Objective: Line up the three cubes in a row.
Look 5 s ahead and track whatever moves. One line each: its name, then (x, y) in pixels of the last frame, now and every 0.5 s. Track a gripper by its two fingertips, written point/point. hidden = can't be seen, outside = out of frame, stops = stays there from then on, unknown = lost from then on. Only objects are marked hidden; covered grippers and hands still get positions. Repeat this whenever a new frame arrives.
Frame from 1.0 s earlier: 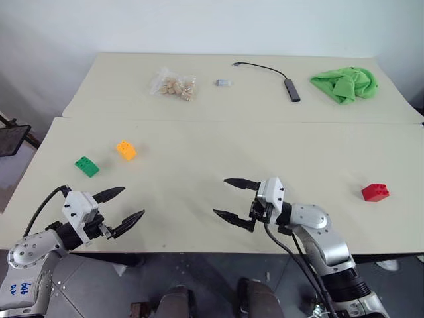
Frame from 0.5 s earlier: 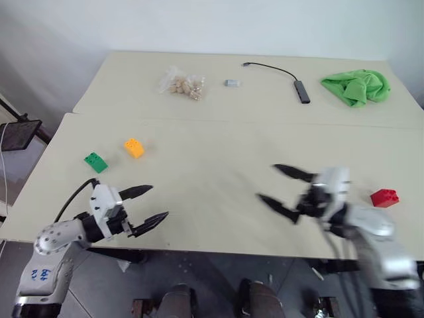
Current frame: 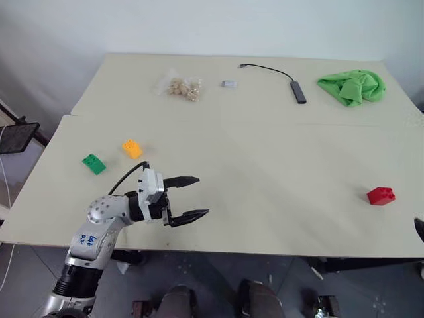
red toy block: (381, 196) (379, 194) (359, 188) (332, 181) (274, 180) (247, 183) (231, 185) stops
green toy block: (94, 164) (94, 166) (92, 166) (88, 168) (85, 169) (86, 168) (86, 168) (80, 170) (79, 173) (109, 180) (195, 185)
yellow toy block: (132, 149) (132, 150) (130, 151) (127, 152) (124, 152) (125, 152) (125, 151) (120, 153) stops
left gripper: (200, 180)/(209, 211) (201, 187)/(209, 217) (198, 186)/(208, 217) (195, 185)/(205, 216) (142, 190)/(162, 209) (81, 197)/(111, 202) (24, 212)/(61, 205) (53, 181)/(82, 184) (73, 167)/(98, 176) (105, 177)/(119, 185) (195, 178)/(199, 193)
right gripper: (423, 209)/(415, 217) (400, 182)/(368, 181) (370, 183)/(348, 185) (338, 182)/(329, 187) (288, 171)/(282, 187) (269, 164)/(263, 189) (262, 158)/(254, 187) (258, 164)/(250, 193) (256, 171)/(246, 201) (259, 172)/(248, 201) (284, 178)/(272, 207)

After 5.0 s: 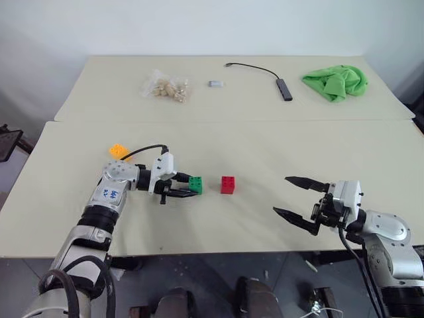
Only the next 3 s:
green toy block: (195, 185) (190, 184) (189, 183) (191, 183) (185, 184) stops
yellow toy block: (119, 153) (118, 154) (119, 153) (123, 152) (116, 154) (126, 165) (141, 183)
left gripper: (195, 178)/(199, 193) (185, 165)/(187, 191) (151, 162)/(160, 187) (110, 154)/(131, 167) (114, 139)/(136, 150) (123, 159)/(136, 169) (142, 175)/(148, 191)
right gripper: (284, 178)/(272, 207) (277, 176)/(266, 207) (266, 172)/(256, 204) (254, 162)/(245, 195) (250, 162)/(241, 195) (256, 162)/(245, 196) (261, 162)/(250, 196)

